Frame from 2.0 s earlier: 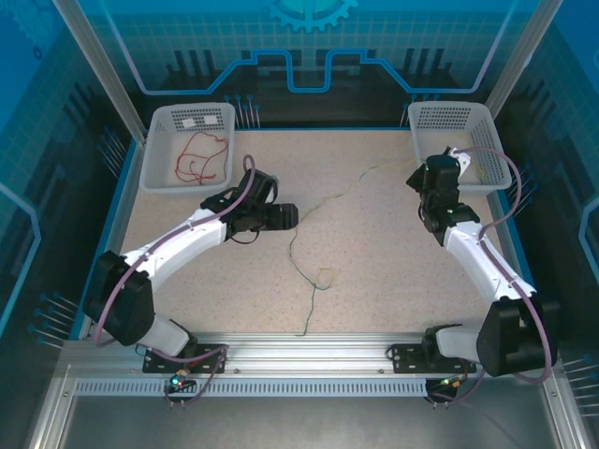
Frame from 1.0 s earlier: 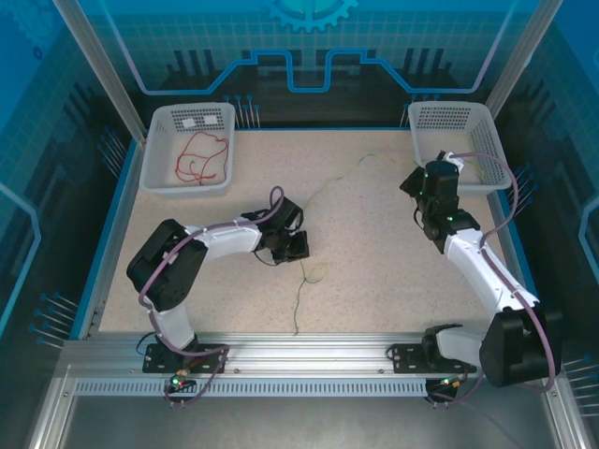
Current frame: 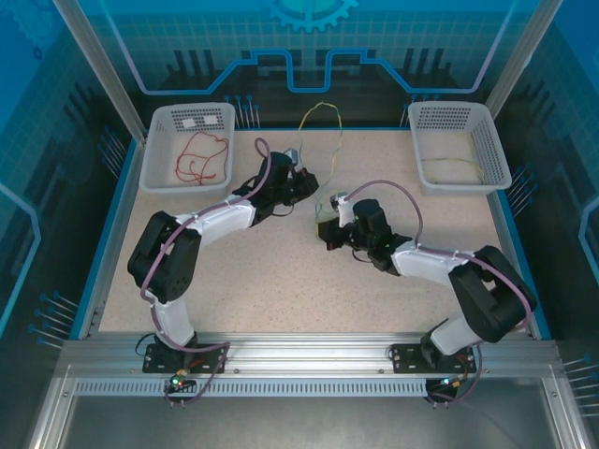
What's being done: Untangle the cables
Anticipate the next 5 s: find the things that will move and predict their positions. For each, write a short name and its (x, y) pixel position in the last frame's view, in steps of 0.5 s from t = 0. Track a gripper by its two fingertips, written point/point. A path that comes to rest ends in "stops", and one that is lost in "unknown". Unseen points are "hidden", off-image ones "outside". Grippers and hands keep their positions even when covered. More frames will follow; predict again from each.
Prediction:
green cable: (318, 159) (322, 155) (326, 154) (329, 159) (332, 163) (335, 160) (337, 155) (331, 155) (362, 138) (415, 105) (448, 97)
long yellow cable: (324, 159) (329, 158) (334, 160) (339, 166) (343, 172) (343, 170) (342, 167) (337, 161) (368, 143) (417, 110) (447, 101)
robot's left gripper: (315, 183)/(316, 183) (318, 173)/(319, 173) (333, 177)/(333, 177) (326, 185)/(326, 185) (315, 187)/(315, 186) (323, 187)/(323, 187) (331, 188)/(332, 187) (333, 186)/(335, 185) (296, 181)/(313, 175) (298, 188)/(317, 190) (296, 194)/(316, 196)
robot's right gripper: (317, 226)/(318, 226) (325, 226)/(326, 225) (339, 221)/(340, 221) (341, 220)/(358, 215) (347, 226)/(373, 215) (337, 217)/(365, 202) (329, 201)/(354, 190) (344, 192)/(345, 192) (373, 190)/(374, 190) (441, 139)/(442, 139) (464, 140)/(465, 140)

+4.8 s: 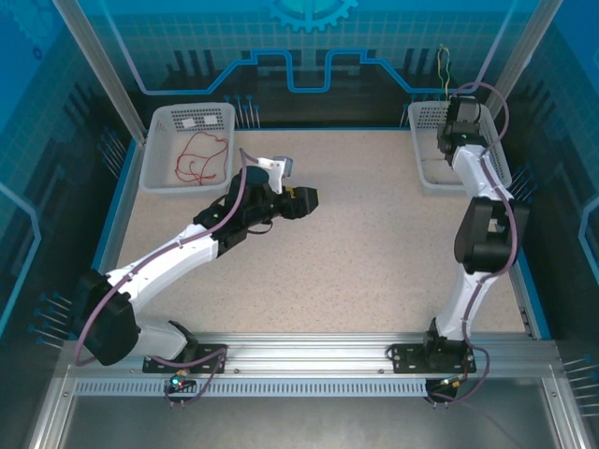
green cable: (445, 84) (453, 117) (443, 121) (442, 129) (446, 131) (445, 132) (445, 131) (445, 129) (428, 152) (411, 150) (408, 150)
long yellow cable: (444, 89) (453, 120) (447, 125) (450, 132) (461, 138) (458, 138) (459, 137) (460, 136) (440, 166) (409, 172) (402, 172)
robot's left gripper: (297, 192)/(317, 194) (295, 194)/(315, 196) (293, 196)/(314, 199) (290, 195)/(312, 198) (288, 194)/(311, 197) (286, 194)/(309, 198) (285, 195)/(308, 199) (283, 197)/(306, 200) (283, 197)/(306, 200) (280, 193)/(303, 195) (279, 196)/(302, 197)
robot's right gripper: (459, 133)/(460, 133) (465, 156)/(466, 156) (453, 157)/(476, 158) (459, 154)/(490, 157) (469, 148)/(503, 155) (465, 163)/(469, 164) (466, 163)/(466, 163) (460, 173)/(461, 173) (464, 171)/(477, 181) (440, 179)/(461, 191) (390, 197)/(417, 198)

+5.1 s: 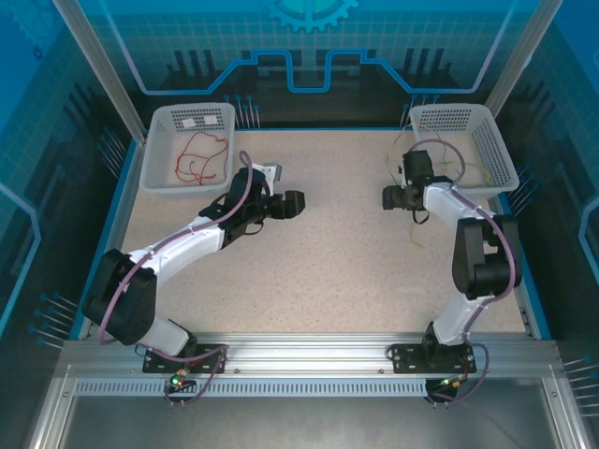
green cable: (408, 150) (409, 150) (412, 146) (428, 130) (443, 114) (451, 121) (454, 127) (447, 129) (440, 130) (438, 132) (436, 136)
long yellow cable: (402, 171) (403, 172) (407, 168) (428, 145) (449, 122) (459, 125) (461, 130) (455, 130) (447, 131) stops
short yellow cable: (462, 166) (462, 166) (462, 166) (462, 166) (462, 166) (465, 168) (468, 170) (458, 168) (447, 166) stops
robot's right gripper: (390, 201)/(417, 201) (402, 203)/(416, 204) (408, 200)/(409, 200) (428, 168)/(428, 168) (447, 152)/(447, 152) (444, 157)/(444, 157) (444, 169)/(444, 169) (435, 167)/(435, 167) (418, 170)/(428, 168) (424, 161)/(443, 160) (429, 161)/(453, 162)

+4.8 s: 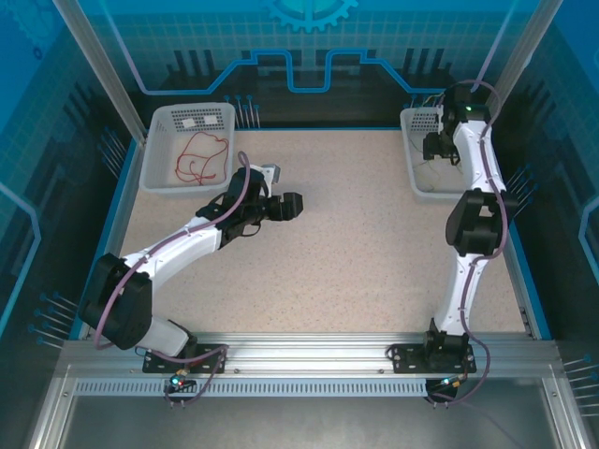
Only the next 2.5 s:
robot's left gripper: (276, 201)/(299, 201) (241, 192)/(272, 193) (202, 209)/(236, 211) (170, 209)/(203, 201) (189, 219)/(220, 217) (189, 207)/(221, 204)
robot's right gripper: (430, 156)/(453, 155) (424, 172)/(456, 174) (404, 214)/(440, 215) (396, 211)/(429, 209) (387, 213)/(418, 208) (387, 211)/(418, 206)

